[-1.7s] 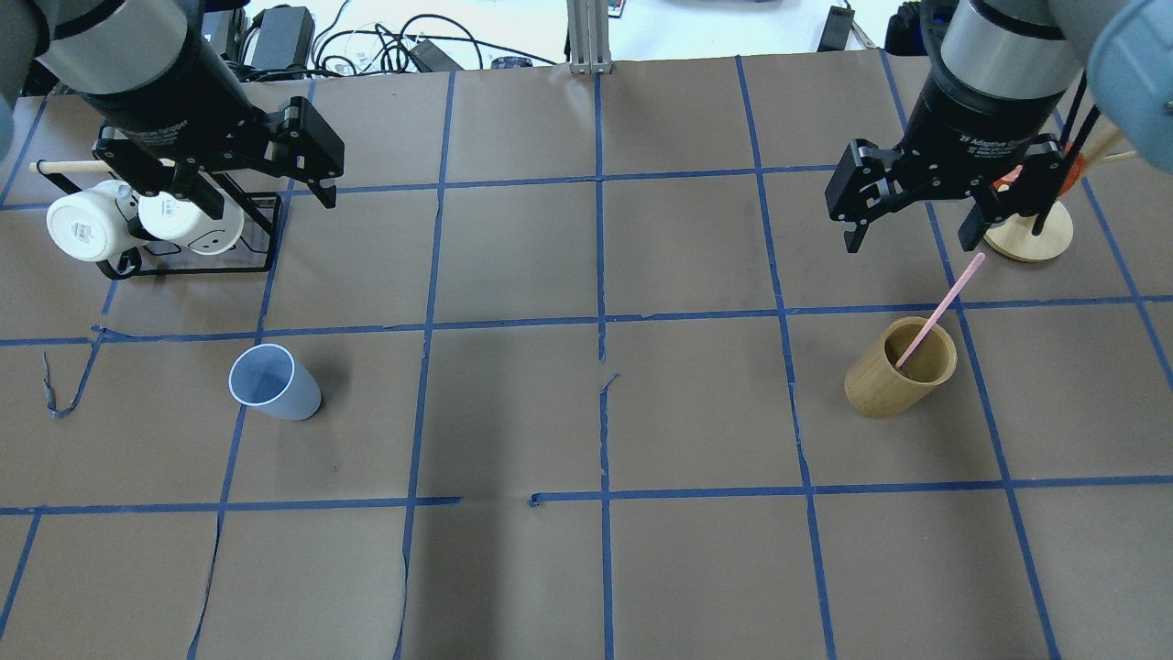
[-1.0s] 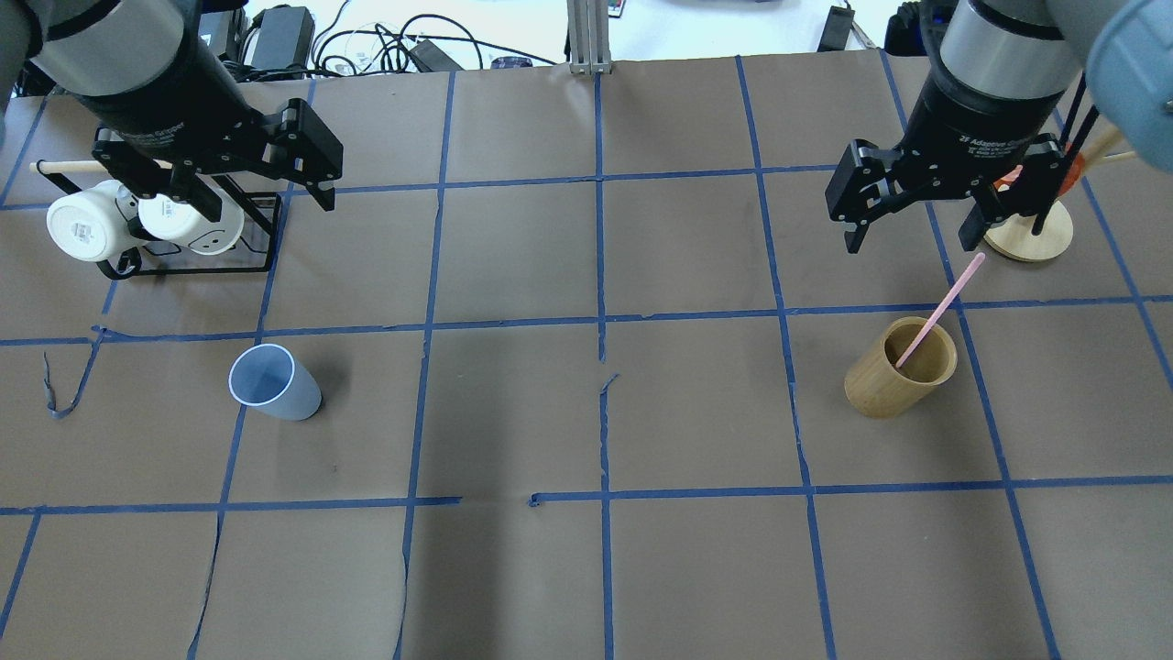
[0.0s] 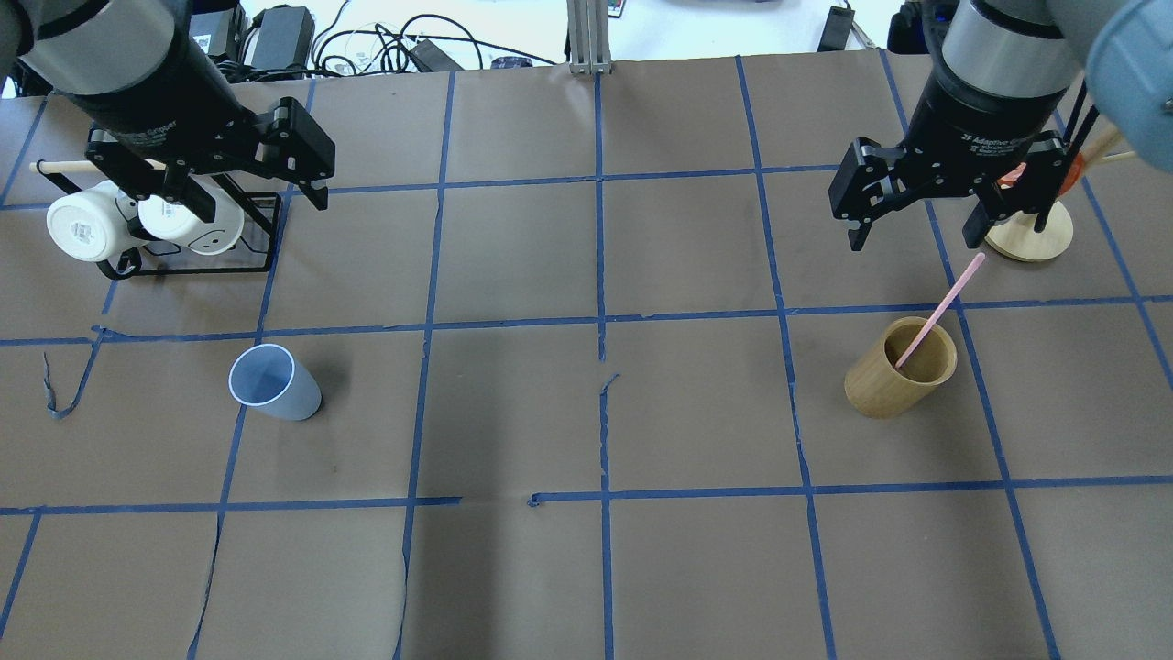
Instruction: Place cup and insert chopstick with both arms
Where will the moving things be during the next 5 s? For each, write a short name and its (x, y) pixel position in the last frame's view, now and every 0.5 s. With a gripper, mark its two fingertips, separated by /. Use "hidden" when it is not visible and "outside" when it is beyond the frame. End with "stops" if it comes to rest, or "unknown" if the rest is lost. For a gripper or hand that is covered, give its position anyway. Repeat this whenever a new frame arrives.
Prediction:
light blue cup: (275, 381) (275, 381) (275, 381) (275, 381) (275, 381) (275, 381) (275, 381) (274, 380) (271, 368) (415, 320) (558, 271)
robot's left gripper: (217, 213)/(320, 200) (216, 213)/(319, 200) (216, 213)/(319, 200) (217, 212)/(320, 200) (218, 237)/(316, 224) (263, 306)/(342, 301) (278, 364)/(343, 363) (295, 376)/(309, 376) (343, 343)/(346, 342) (534, 358)/(538, 357) (621, 255)/(625, 254)
robot's right gripper: (858, 242)/(964, 241) (870, 245)/(977, 241) (870, 244)/(978, 240) (849, 242)/(955, 242) (848, 242)/(954, 242) (862, 233)/(967, 235) (931, 221)/(1033, 228) (934, 225)/(1027, 229) (939, 257)/(1026, 264) (941, 276)/(1016, 287) (955, 271)/(988, 276)

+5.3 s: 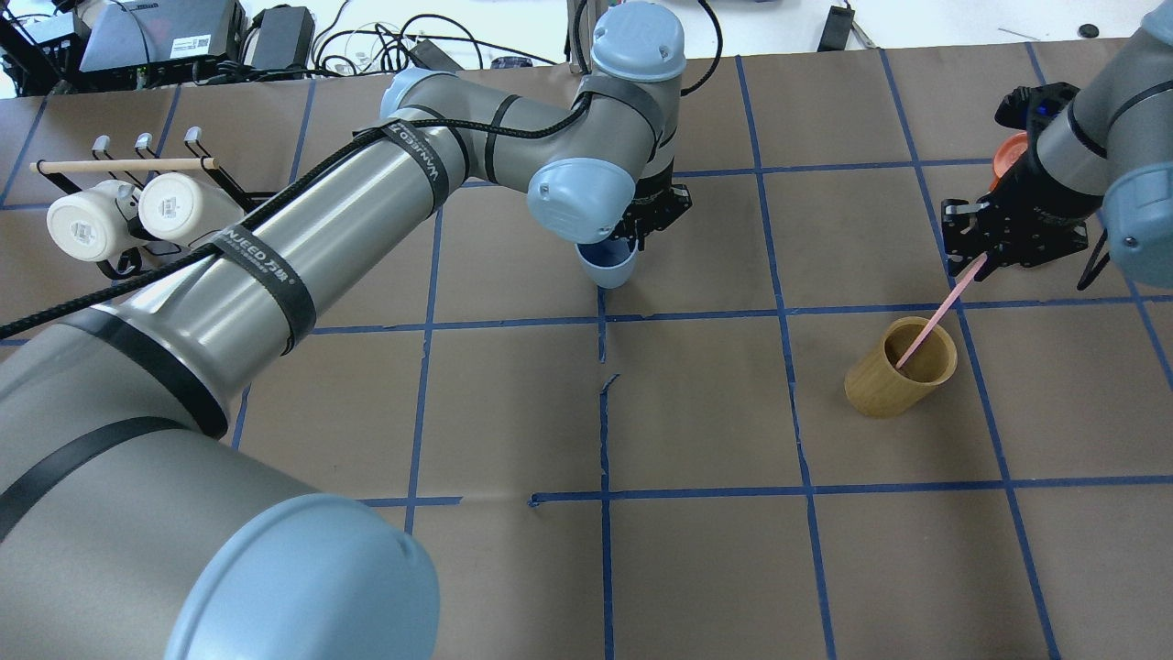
pink chopstick: (935, 319) (935, 320) (938, 328) (945, 316) (951, 304) (974, 241) (914, 143) (818, 121) (709, 128) (600, 135) (586, 154)
robot's left gripper: (632, 243)/(635, 242) (613, 240)/(616, 239) (611, 238)/(615, 237) (570, 206)/(622, 195) (403, 158)/(488, 159) (271, 197)/(371, 195) (251, 216)/(350, 214) (225, 218)/(327, 214) stops
robot's right gripper: (954, 267)/(977, 272) (954, 268)/(974, 272) (959, 269)/(972, 271) (962, 263)/(971, 264) (968, 239)/(977, 241) (1021, 158)/(1032, 160) (967, 50)/(978, 50) (792, 6)/(803, 5) (644, 24)/(654, 24) (590, 70)/(599, 71) (588, 97)/(596, 98)

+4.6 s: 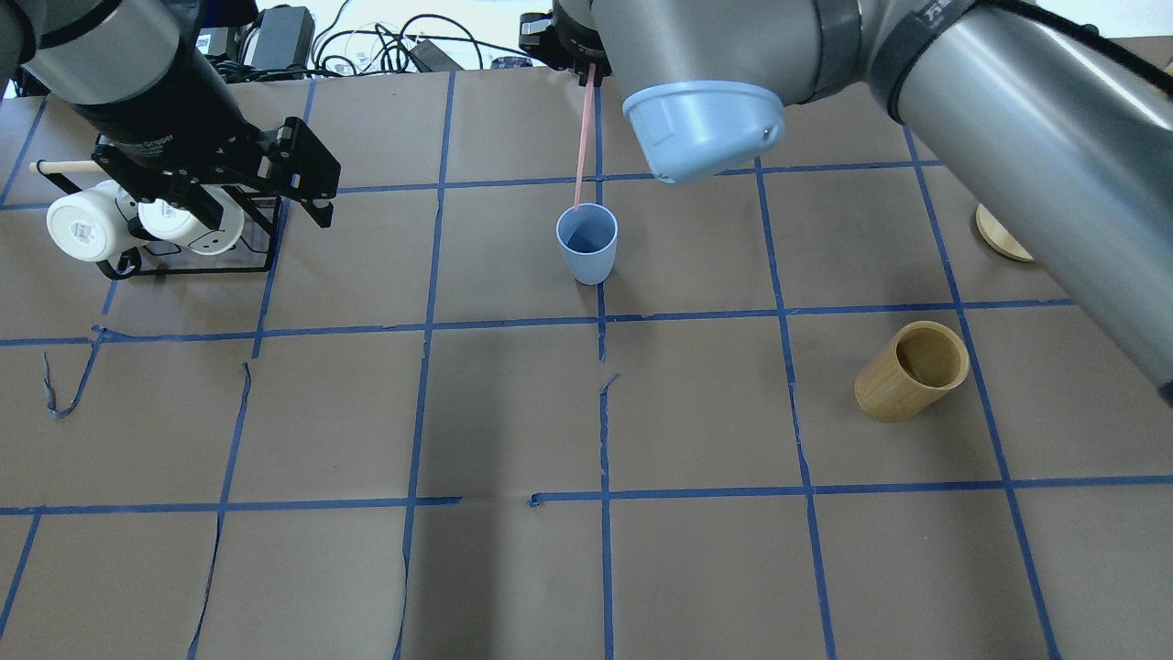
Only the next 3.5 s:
pink chopstick: (585, 136) (587, 157) (593, 179) (610, 200) stops
robot's left gripper: (224, 221)/(325, 218) (220, 224)/(322, 221) (220, 234)/(322, 231) (223, 253)/(324, 251) stops
robot's right gripper: (589, 75)/(598, 76) (588, 100)/(597, 101) (589, 117)/(606, 118) (585, 97)/(667, 105) (715, 98)/(805, 108) (774, 129)/(871, 142) (818, 201)/(924, 204) (866, 212)/(971, 211)

